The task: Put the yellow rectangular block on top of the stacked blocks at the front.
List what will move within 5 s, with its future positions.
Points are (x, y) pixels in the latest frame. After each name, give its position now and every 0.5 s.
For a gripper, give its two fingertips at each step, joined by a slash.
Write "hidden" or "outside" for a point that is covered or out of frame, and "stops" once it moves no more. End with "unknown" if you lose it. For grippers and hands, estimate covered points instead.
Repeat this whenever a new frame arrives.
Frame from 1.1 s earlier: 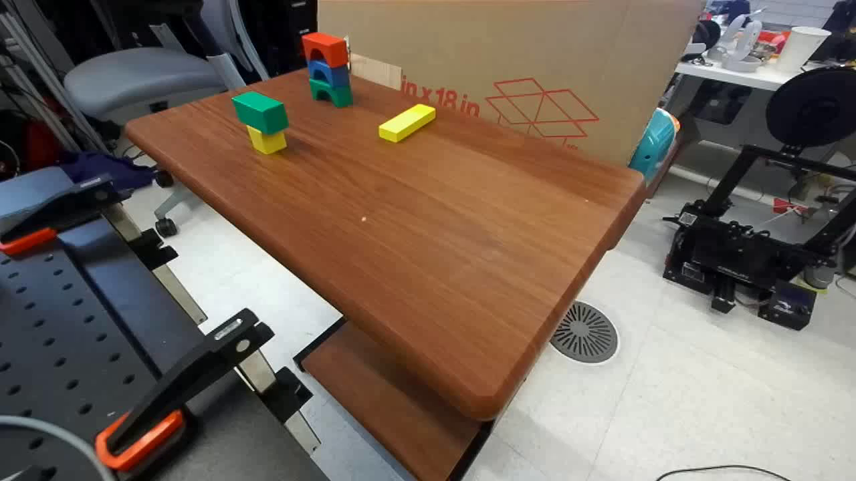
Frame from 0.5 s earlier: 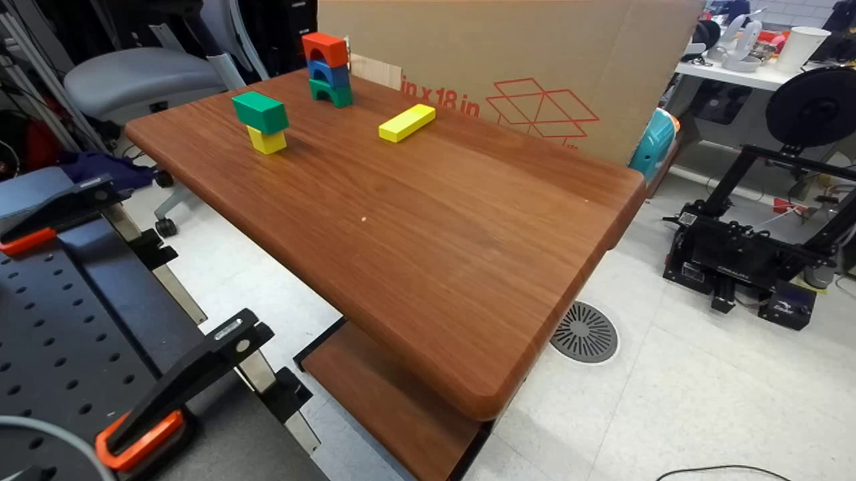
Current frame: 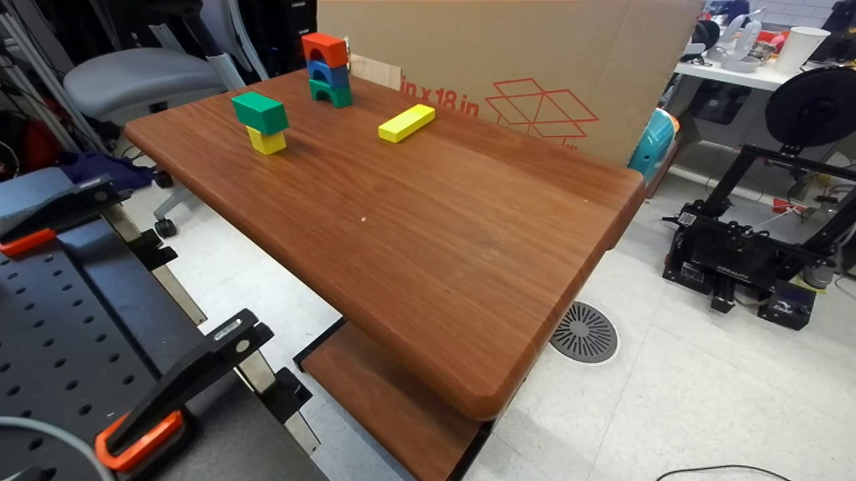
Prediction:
long yellow rectangular block: (407, 123) (407, 123) (407, 123) (407, 123) (407, 123) (407, 123) (407, 123) (406, 123) (404, 122) (386, 104) (340, 84)
gripper: outside outside outside (425, 45)/(351, 33) (438, 67)/(374, 54) (433, 96)/(376, 80) (429, 118)/(377, 101) (423, 134)/(388, 122) (415, 130)/(397, 124) (399, 113)/(380, 107) (354, 91)/(333, 84)

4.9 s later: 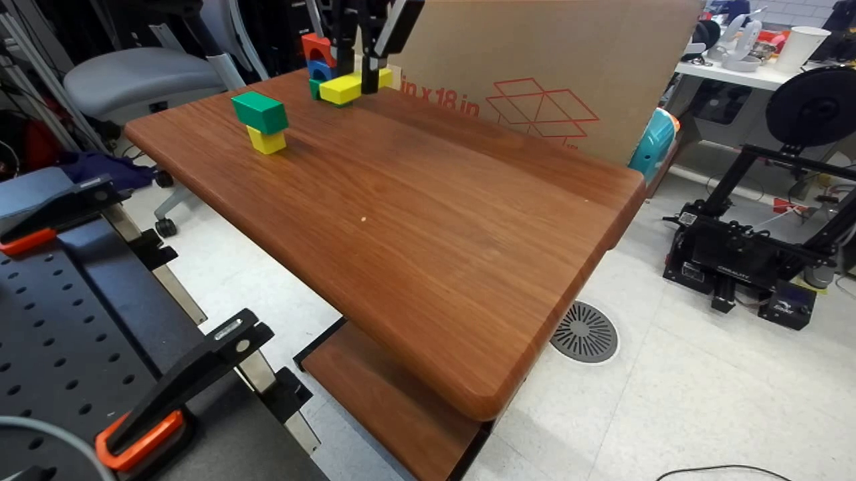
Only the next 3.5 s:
long yellow rectangular block: (356, 86) (297, 81) (263, 86) (256, 92) stops
gripper: (370, 93)/(349, 87) (310, 88)/(289, 82) (278, 93)/(257, 87) (269, 100)/(250, 94) (267, 100)/(247, 94) (273, 103)/(233, 90) (279, 78)/(225, 63) (284, 31)/(223, 20)

